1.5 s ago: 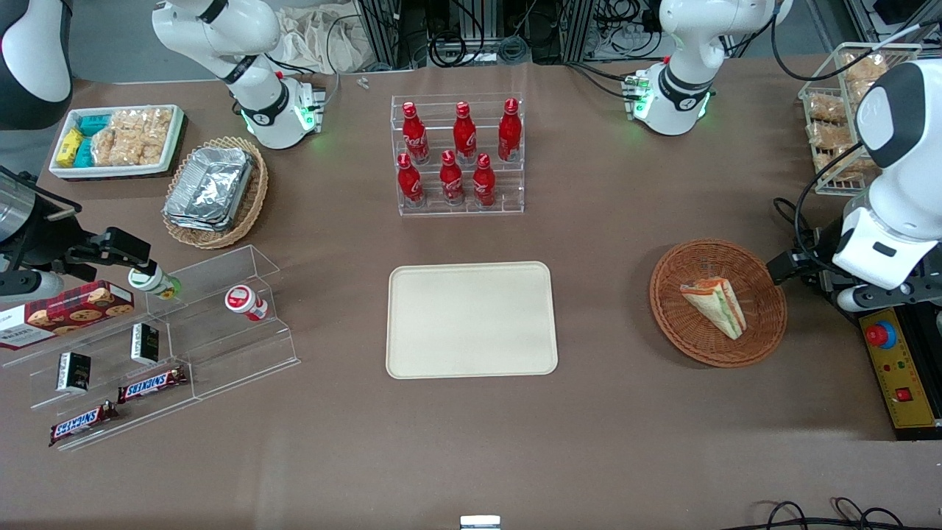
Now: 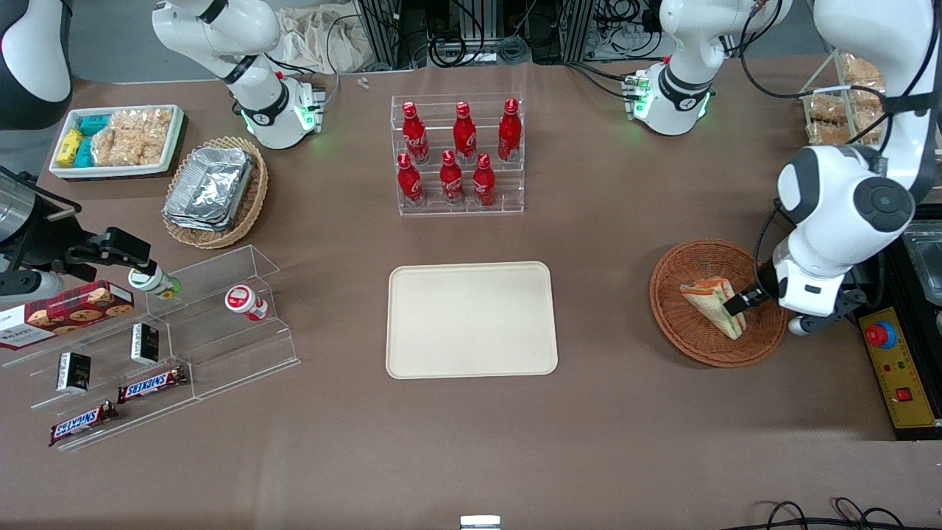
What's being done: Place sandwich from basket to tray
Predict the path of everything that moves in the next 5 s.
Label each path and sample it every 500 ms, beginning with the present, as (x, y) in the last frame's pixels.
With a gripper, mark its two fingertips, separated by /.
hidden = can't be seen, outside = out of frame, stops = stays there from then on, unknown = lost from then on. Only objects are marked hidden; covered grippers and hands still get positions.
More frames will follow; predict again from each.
triangular wrapped sandwich: (715, 305) (715, 305) (715, 305) (715, 305) (715, 306) (729, 305) (755, 299) (711, 289) (600, 298) (554, 312) hidden
gripper: (732, 313)/(767, 293) (717, 313)/(749, 293) (712, 312)/(742, 291) (706, 313)/(735, 292) (704, 313)/(727, 294) (715, 310)/(721, 305) (755, 300)/(761, 296) (703, 285)/(712, 281) (592, 298)/(601, 296) (547, 317)/(555, 315) (520, 312)/(529, 311)

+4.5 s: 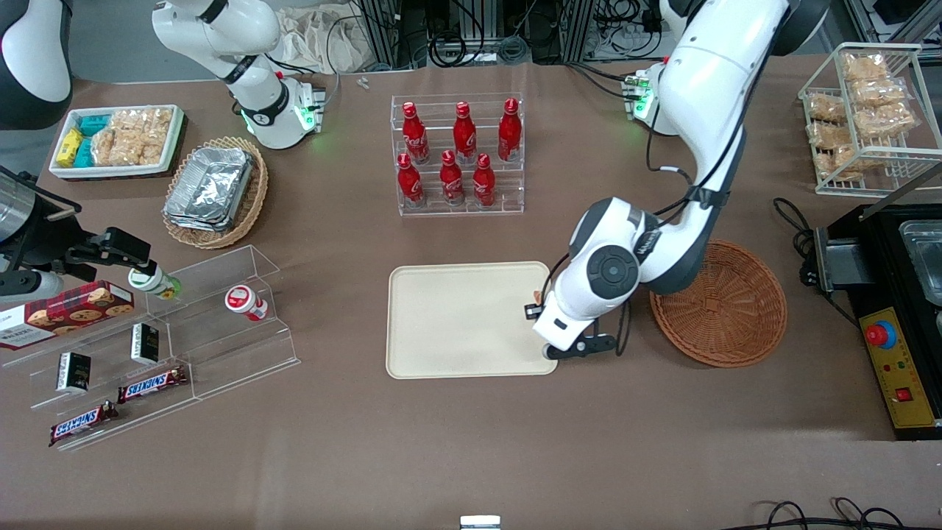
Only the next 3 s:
triangular wrapped sandwich: (551, 314) hidden hidden (527, 319) stops
gripper: (544, 317)/(553, 316) (519, 312)/(528, 311) (513, 317)/(543, 313) (571, 320)/(615, 309) (657, 290)/(707, 273) (746, 266)/(798, 249) (785, 259)/(837, 244)

